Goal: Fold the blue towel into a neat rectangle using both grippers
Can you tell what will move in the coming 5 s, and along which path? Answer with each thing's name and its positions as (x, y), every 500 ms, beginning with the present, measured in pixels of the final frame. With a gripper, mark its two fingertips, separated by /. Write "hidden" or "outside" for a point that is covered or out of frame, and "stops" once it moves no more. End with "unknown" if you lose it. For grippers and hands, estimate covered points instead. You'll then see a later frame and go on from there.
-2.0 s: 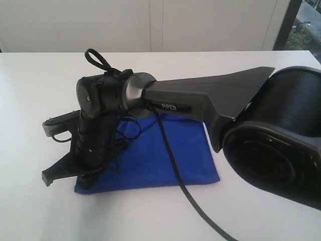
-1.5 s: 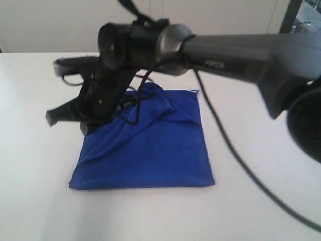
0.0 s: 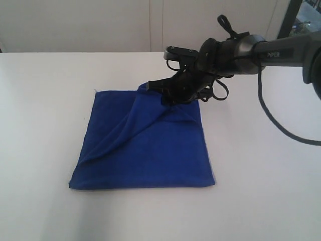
robot's right gripper: (161, 102)/(170, 103) (159, 97)/(159, 97) (134, 104)/(144, 104) (167, 95)/(177, 98) (160, 106)/(174, 111) (159, 111)/(172, 118) (161, 101)/(174, 108) (165, 107)/(171, 110) (170, 105)/(171, 106) (174, 98)/(175, 98) (175, 95)/(175, 95)

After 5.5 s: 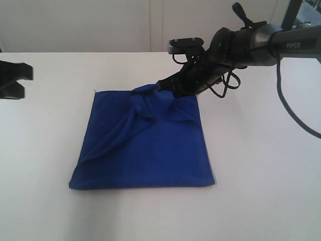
blue towel: (144, 142) (144, 142) (144, 142) (144, 142) (144, 142) (145, 141) (146, 138) (149, 135) (148, 130) (142, 129) (138, 150)
robot's left gripper: (20, 94)/(22, 93) (119, 102)/(124, 99) (136, 111)/(153, 100) (138, 115)/(156, 105) (144, 114)/(147, 112) (137, 112)/(138, 112) (123, 95)/(124, 95) (104, 66)/(105, 67) (60, 55)/(62, 55) (23, 61)/(24, 62) (28, 101)/(29, 102)
robot's right gripper: (175, 95)/(175, 95) (184, 95)/(184, 95) (184, 95)/(184, 95) (184, 95)/(184, 95) (184, 95)/(184, 95) (184, 95)/(184, 95) (197, 72)/(197, 72) (215, 48)/(215, 48) (215, 25)/(216, 25) (241, 59)/(241, 59) (232, 95)/(232, 95)

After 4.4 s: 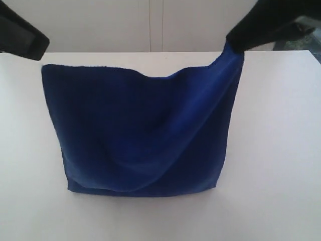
blue towel: (142, 125) (139, 146) (136, 164) (142, 152) (142, 143) (142, 141) (143, 142) (143, 143) stops
robot's left gripper: (32, 51)/(33, 51) (24, 104)/(26, 105) (42, 90)/(44, 91) (75, 78)/(77, 79) (78, 62)/(80, 62) (90, 65)/(92, 65) (94, 77)/(96, 77) (95, 77)/(96, 78) (87, 75)/(105, 80) (91, 80)/(100, 81) (104, 102)/(105, 102)
robot's right gripper: (235, 44)/(236, 43) (237, 101)/(237, 101) (210, 91)/(210, 91) (202, 80)/(202, 80) (193, 64)/(193, 64) (190, 60)/(190, 60) (192, 76)/(192, 76) (193, 83)/(193, 83) (187, 86)/(200, 81) (185, 81)/(188, 81) (176, 100)/(176, 100)

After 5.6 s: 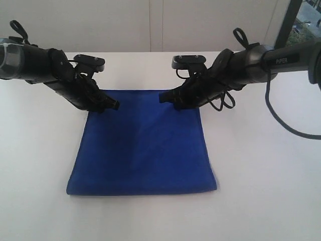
robot's left gripper: (104, 109)/(106, 109) (91, 98)/(93, 98) (81, 136)/(83, 136) (101, 164)/(102, 165) (89, 179)/(91, 180) (83, 189)/(84, 190) (84, 157)/(86, 158) (73, 176)/(74, 181) (73, 181)/(75, 202) (74, 184)/(75, 206) (75, 186)/(76, 206)
robot's right gripper: (175, 109)/(176, 109) (178, 98)/(179, 98) (198, 134)/(199, 134) (195, 167)/(195, 167) (200, 178)/(200, 178) (201, 188)/(201, 188) (199, 158)/(199, 158) (207, 193)/(211, 177) (209, 197)/(211, 180) (205, 192)/(207, 175) (205, 202)/(207, 185)

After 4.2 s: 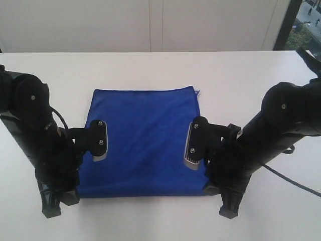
blue towel: (142, 146) (142, 146) (142, 146) (142, 149) (142, 144) (142, 137) (142, 130) (141, 124) (138, 120) stops
robot's left gripper: (73, 185)/(75, 206) (75, 185)/(75, 207) (76, 188)/(76, 200) (75, 192)/(75, 196) (61, 218)/(61, 221) (74, 161)/(74, 163) (83, 108)/(85, 110) (86, 99)/(87, 101) (88, 90)/(90, 92) (81, 82)/(97, 99) (85, 101)/(87, 102)
robot's right gripper: (207, 194)/(209, 177) (204, 191)/(206, 175) (206, 205)/(208, 189) (206, 196)/(206, 195) (214, 213)/(214, 212) (209, 154)/(209, 153) (200, 102)/(200, 101) (196, 92)/(197, 92) (194, 96)/(195, 95) (188, 98)/(199, 86) (197, 99)/(197, 98)

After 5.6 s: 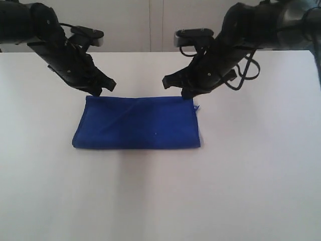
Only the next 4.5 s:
blue towel: (138, 124) (138, 124) (137, 123) (137, 122) (136, 122) (136, 122) (140, 121) (150, 119) (155, 118) (157, 118)
robot's left gripper: (99, 92)/(101, 93) (107, 90)/(108, 90) (106, 104)/(108, 105) (103, 105)/(105, 105) (104, 103)/(105, 103) (93, 87)/(94, 88) (74, 84)/(76, 84) (60, 83)/(62, 83) (56, 82)/(58, 82) (12, 86)/(14, 86)
robot's right gripper: (184, 96)/(184, 96) (184, 125)/(184, 125) (184, 124)/(184, 124) (190, 125)/(190, 125) (189, 106)/(189, 106) (184, 104)/(184, 104) (185, 121)/(185, 121) (199, 119)/(199, 119) (205, 116)/(206, 116) (244, 98)/(244, 98)

